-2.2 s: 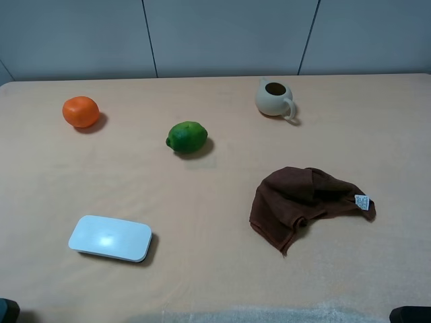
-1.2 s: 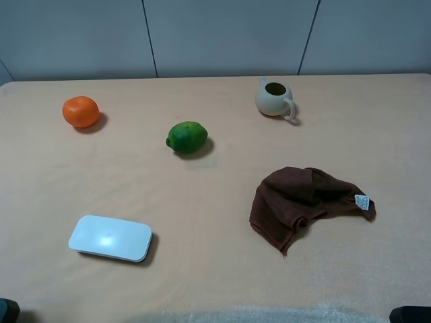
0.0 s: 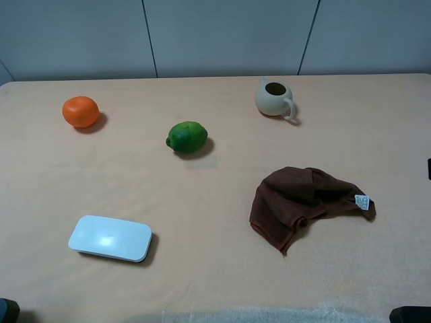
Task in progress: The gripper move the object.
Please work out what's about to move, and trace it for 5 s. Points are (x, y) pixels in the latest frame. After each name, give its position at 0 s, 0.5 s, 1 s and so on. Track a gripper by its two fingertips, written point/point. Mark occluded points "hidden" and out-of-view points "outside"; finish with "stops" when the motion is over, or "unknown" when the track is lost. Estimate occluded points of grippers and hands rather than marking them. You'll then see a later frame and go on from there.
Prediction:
brown cloth with white tag: (303, 203) (303, 203) (303, 203) (303, 203) (303, 203) (303, 203) (303, 203) (302, 203) (301, 203) (300, 201) (302, 194)
black robot gripper: (428, 168)/(430, 174) (380, 161)/(412, 171) (331, 166)/(367, 178) (307, 179)/(331, 188) (298, 190)/(319, 199) (292, 199)/(314, 205) (291, 201)/(312, 208) (294, 202)/(310, 207) (297, 202)/(308, 206) (301, 201)/(307, 204) (306, 191)/(312, 194)

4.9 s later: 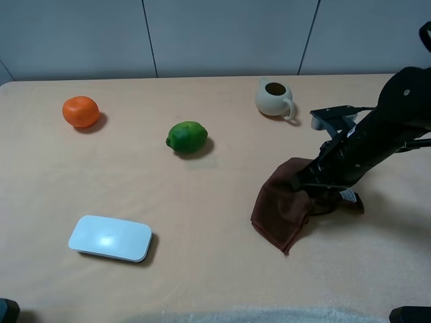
brown cloth with white tag: (300, 199) (309, 181) (317, 164) (325, 144) (336, 120) (346, 93) (353, 72) (353, 74) (347, 86) (343, 93) (342, 97)
black robot gripper: (303, 196)/(309, 199) (315, 175)/(321, 178) (327, 155)/(333, 158) (337, 132)/(343, 135) (346, 110)/(352, 112) (355, 84)/(362, 86) (360, 65)/(367, 67) (359, 66)/(366, 68) (352, 79)/(358, 81) (344, 85)/(357, 87) (337, 87)/(362, 90)

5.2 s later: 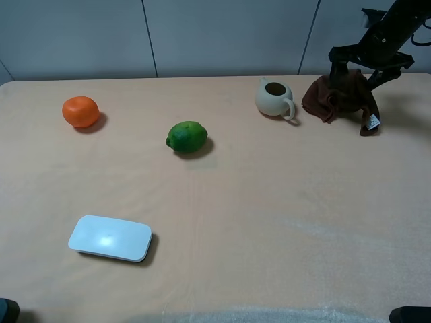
black robot gripper: (335, 87)/(364, 91) (330, 83)/(371, 88) (340, 72)/(385, 76) (357, 55)/(408, 59) (385, 49)/(426, 54) outside outside outside outside outside outside

